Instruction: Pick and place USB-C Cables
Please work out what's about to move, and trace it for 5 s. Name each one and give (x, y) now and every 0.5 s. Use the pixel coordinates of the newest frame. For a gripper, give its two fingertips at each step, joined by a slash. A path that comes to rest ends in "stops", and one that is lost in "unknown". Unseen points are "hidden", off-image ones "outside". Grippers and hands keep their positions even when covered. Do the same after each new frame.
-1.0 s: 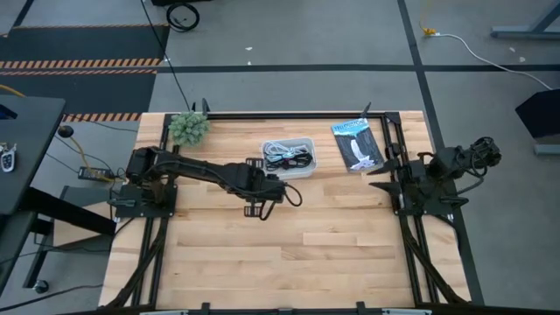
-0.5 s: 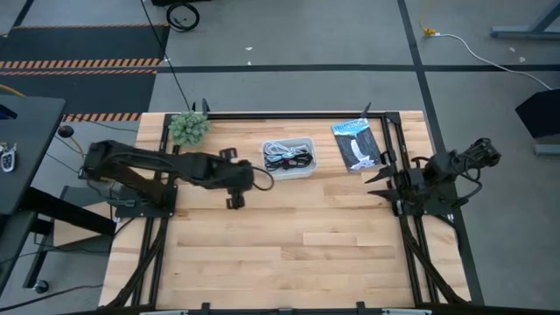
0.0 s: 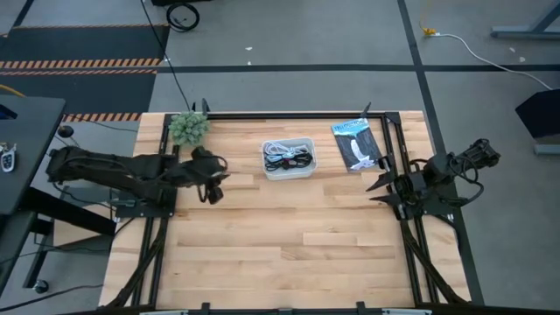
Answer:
robot's left gripper: (228, 169)/(230, 174) (223, 168)/(226, 172) (224, 174)/(226, 178) (224, 181)/(226, 185) (226, 185)/(227, 190) (227, 190)/(228, 194) (227, 185)/(227, 187) (226, 181)/(226, 183) stops

